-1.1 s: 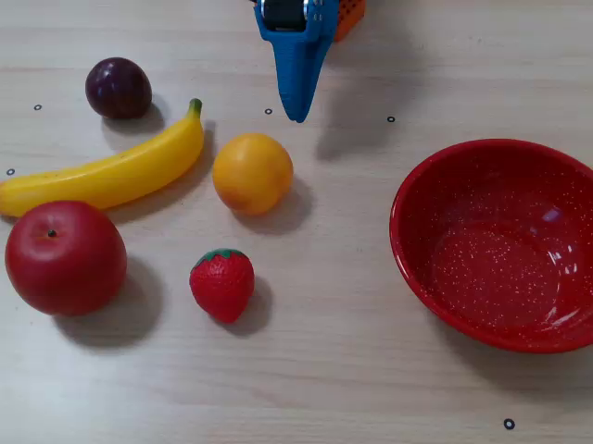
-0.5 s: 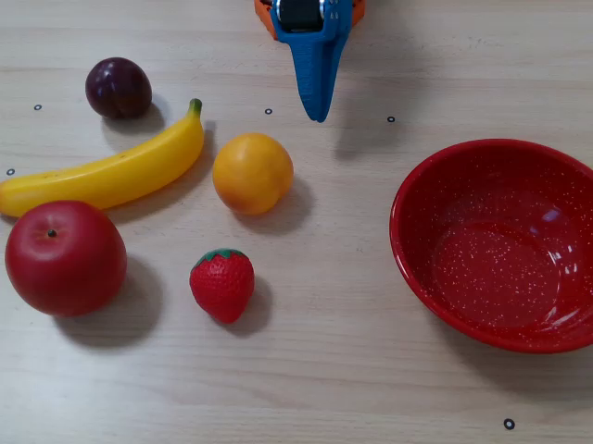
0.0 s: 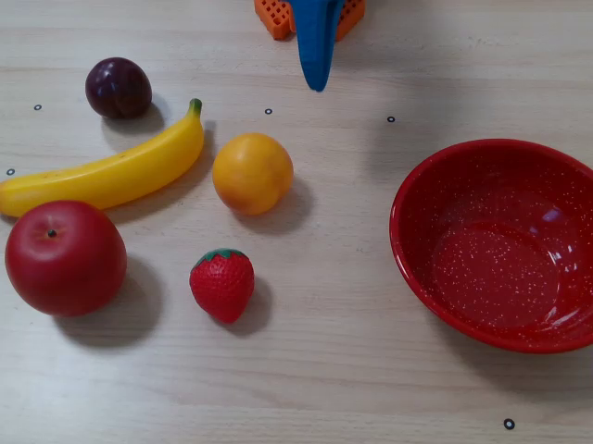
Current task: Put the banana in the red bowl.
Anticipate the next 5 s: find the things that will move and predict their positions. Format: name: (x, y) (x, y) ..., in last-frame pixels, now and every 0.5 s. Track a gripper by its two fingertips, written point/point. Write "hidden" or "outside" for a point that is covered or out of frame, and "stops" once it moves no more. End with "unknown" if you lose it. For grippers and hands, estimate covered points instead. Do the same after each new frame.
yellow banana: (111, 176) (111, 176) (111, 176) (111, 176) (111, 176) (111, 176) (112, 176) (99, 139) (147, 107) (318, 147) (489, 187)
blue robot gripper: (313, 89)/(320, 91) (239, 74)/(243, 73) (164, 76)/(168, 68) (107, 138)/(109, 111) (120, 187)/(112, 142) (141, 207)/(122, 157) (134, 217)/(114, 162) (115, 181)/(105, 131) (159, 151)/(155, 102) (351, 185)/(321, 132) (542, 218)/(487, 162)

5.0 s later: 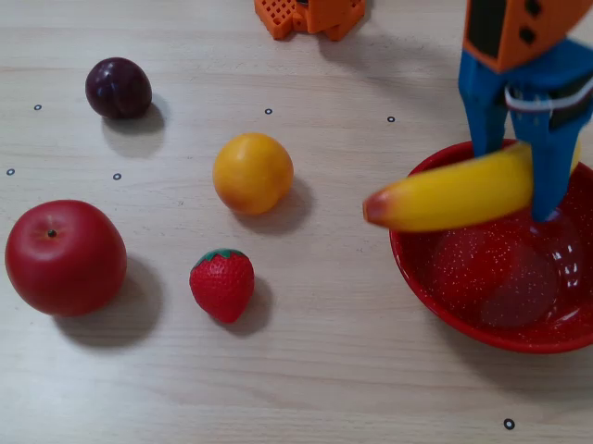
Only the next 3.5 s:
yellow banana: (489, 187) (506, 249) (510, 241) (512, 253) (511, 245) stops
blue robot gripper: (542, 218)/(487, 162) (562, 268)/(485, 216) (493, 104)/(483, 104) outside (293, 20)/(297, 22) (293, 41)/(298, 43) (292, 76)/(299, 78) (292, 111)/(300, 113)

